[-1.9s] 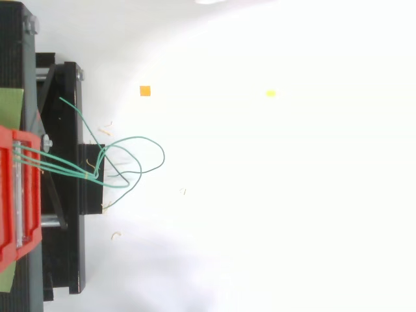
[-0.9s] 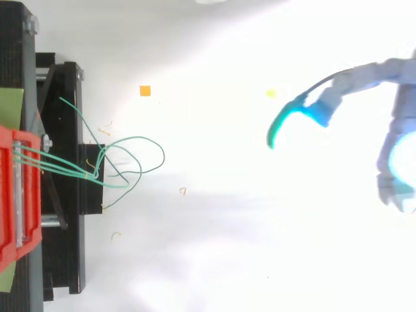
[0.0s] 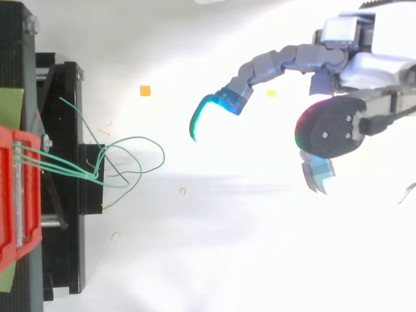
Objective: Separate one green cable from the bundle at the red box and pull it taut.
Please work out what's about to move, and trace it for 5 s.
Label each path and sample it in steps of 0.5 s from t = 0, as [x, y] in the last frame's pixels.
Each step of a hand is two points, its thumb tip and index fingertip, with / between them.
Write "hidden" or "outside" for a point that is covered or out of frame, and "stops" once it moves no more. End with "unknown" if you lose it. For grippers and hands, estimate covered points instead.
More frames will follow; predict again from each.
green cable with yellow tag: [104, 158] [104, 158] [104, 158] [104, 158] [104, 158] [104, 159] [105, 163] [106, 168] [108, 173] [108, 176] [111, 176]
green cable: [96, 172] [96, 172] [96, 172] [96, 172] [96, 172] [97, 173] [99, 176] [102, 179] [105, 183] [106, 186] [110, 186]
green cable: [83, 161] [83, 161] [83, 161] [83, 161] [83, 161] [83, 161] [84, 163] [86, 165] [89, 169] [90, 172] [92, 172]
five-fingered robot hand: [298, 138]/[203, 142] [270, 105]/[185, 118] [252, 116]/[174, 121] [165, 135]/[117, 134] [109, 159]/[80, 148] [102, 187]/[76, 165] [98, 210]/[73, 186] [98, 224]/[74, 203] [101, 230]/[78, 219] [99, 227]/[77, 227] [104, 203]/[88, 226]

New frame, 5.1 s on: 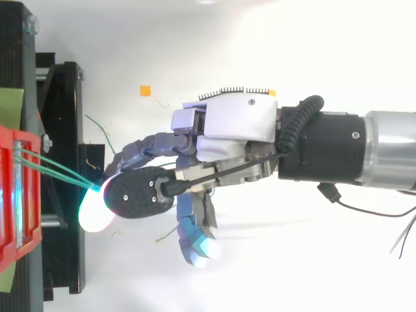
green cable with yellow tag: [112, 176] [111, 173] [112, 165] [114, 156] [115, 151] [115, 150] [117, 147] [117, 144] stops
green cable: [111, 186] [109, 182] [109, 170] [112, 163] [114, 157] [114, 157] [117, 156] [117, 151] stops
green cable: [92, 172] [93, 168] [92, 162] [93, 155] [93, 150] [95, 150] [97, 146] [97, 142] stops
five-fingered robot hand: [105, 197]/[90, 225] [100, 175]/[87, 217] [98, 156]/[88, 208] [100, 136]/[91, 194] [98, 134]/[89, 188] [95, 136]/[88, 192] [96, 132]/[95, 192] [97, 111]/[96, 187] [98, 91]/[98, 187] [96, 104]/[99, 188] [96, 106]/[100, 187]

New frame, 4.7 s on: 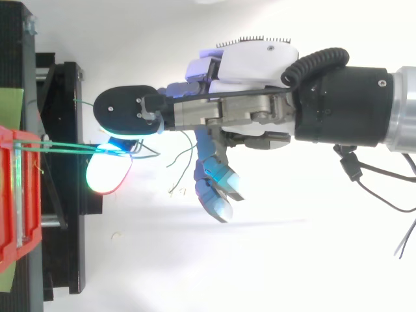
green cable with yellow tag: [118, 143] [119, 142] [119, 141] [126, 133] [127, 131] [127, 127] [127, 126] [127, 125] [126, 108] [127, 99] [132, 108]
green cable: [118, 150] [119, 149] [119, 148] [126, 142] [127, 141] [128, 133] [129, 131] [129, 130] [127, 107] [127, 97] [132, 111]
green cable: [97, 141] [97, 140] [97, 140] [103, 134] [103, 133] [102, 126] [102, 125] [102, 124] [100, 113] [100, 106] [105, 114]
five-fingered robot hand: [96, 112]/[99, 188] [97, 102]/[100, 187] [99, 92]/[101, 187] [100, 121]/[107, 187] [103, 135]/[111, 186] [104, 86]/[112, 178] [105, 120]/[113, 176] [105, 132]/[113, 174] [105, 114]/[111, 151] [105, 107]/[109, 139] [113, 121]/[117, 148]

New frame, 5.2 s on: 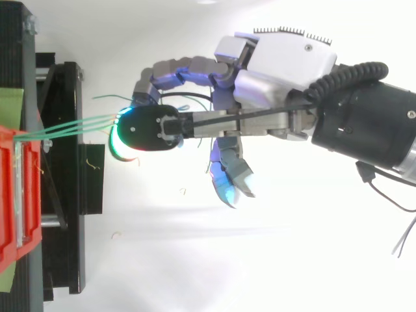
green cable with yellow tag: [135, 114] [142, 109] [143, 101] [142, 100] [142, 99] [141, 96] [141, 90] [141, 87] stops
green cable: [135, 120] [142, 107] [142, 101] [142, 98] [142, 97] [140, 94] [138, 87] [137, 82] stops
green cable: [107, 120] [114, 117] [115, 112] [105, 158] [85, 187] [68, 192] [77, 193] [82, 191] [80, 185] [78, 178] [76, 175]
five-fingered robot hand: [120, 129]/[123, 153] [140, 131]/[138, 151] [143, 129]/[142, 144] [144, 121]/[144, 144] [144, 122]/[146, 143] [139, 134]/[145, 138] [132, 142]/[142, 127] [128, 145]/[140, 121] [127, 142]/[141, 121] [126, 139]/[143, 121] [129, 124]/[145, 122]

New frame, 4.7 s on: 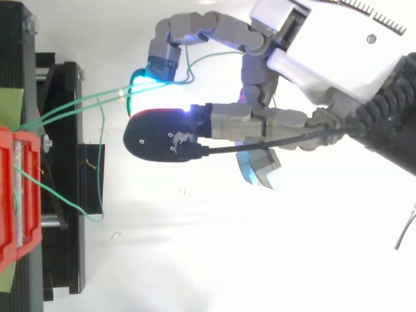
green cable: [138, 80] [140, 80] [141, 80] [143, 81] [144, 84] [144, 85] [142, 83] [142, 83] [143, 86] [145, 89] [147, 93]
five-fingered robot hand: [126, 138]/[143, 121] [130, 115]/[146, 123] [134, 92]/[149, 124] [137, 75]/[152, 126] [135, 82]/[154, 127] [133, 95]/[154, 128] [128, 126]/[154, 125] [128, 99]/[154, 126] [128, 73]/[154, 129] [126, 89]/[158, 132] [127, 95]/[158, 131]

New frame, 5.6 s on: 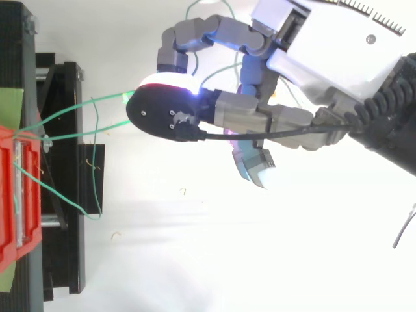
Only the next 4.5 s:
green cable with yellow tag: [145, 77] [145, 76] [144, 73] [135, 76] [137, 78] [139, 79] [141, 81] [142, 80] [149, 77] [151, 75]
green cable: [156, 109] [156, 109] [153, 109] [112, 151] [106, 148] [99, 146] [92, 144] stops
five-fingered robot hand: [129, 108]/[159, 127] [131, 110]/[159, 127] [133, 109]/[158, 123] [146, 114]/[142, 106] [140, 111]/[145, 110] [134, 107]/[148, 113] [129, 104]/[151, 117] [128, 104]/[152, 117] [132, 104]/[159, 112] [135, 116]/[165, 102]

